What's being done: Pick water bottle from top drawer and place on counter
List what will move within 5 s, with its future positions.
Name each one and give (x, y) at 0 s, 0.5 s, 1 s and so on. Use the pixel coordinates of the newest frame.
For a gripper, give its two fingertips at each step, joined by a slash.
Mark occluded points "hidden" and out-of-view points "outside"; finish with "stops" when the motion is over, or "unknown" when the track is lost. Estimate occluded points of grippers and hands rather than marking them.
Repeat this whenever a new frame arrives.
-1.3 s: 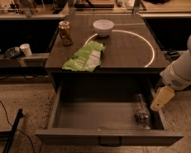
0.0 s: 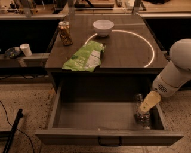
robot gripper with yellow fingers: (140, 112)/(157, 83) (133, 111)/(156, 87) (127, 109)/(157, 92) (124, 107)/(158, 94) (121, 105)/(158, 96) (117, 102)/(156, 98) (116, 101)/(155, 103) (118, 103)/(155, 107) (120, 105)/(154, 110) (122, 108)/(154, 112) (127, 110)/(154, 113)

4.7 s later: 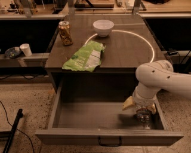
clear plastic water bottle: (143, 111) (143, 111) (143, 111) (142, 111) (142, 105) (141, 94) (141, 85) (143, 79) (150, 73) (153, 72) (150, 65)
robot gripper with yellow fingers: (123, 109)/(154, 113) (129, 111)/(154, 114) (134, 113)/(153, 115) (136, 113)/(152, 115) (136, 108)/(151, 108) (135, 98)/(150, 97) (135, 88)/(150, 86) (137, 82)/(153, 79) (142, 76)/(160, 72) (146, 75)/(163, 72) (143, 69)/(160, 65)

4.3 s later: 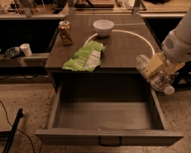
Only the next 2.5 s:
clear plastic water bottle: (154, 74) (151, 67) (143, 54) (138, 48) (134, 45) (133, 47)
robot gripper with yellow fingers: (147, 78)/(164, 74) (144, 71)/(161, 67) (138, 58)/(154, 55) (133, 51)/(147, 49) (128, 48)/(143, 47) (125, 49)/(145, 50)

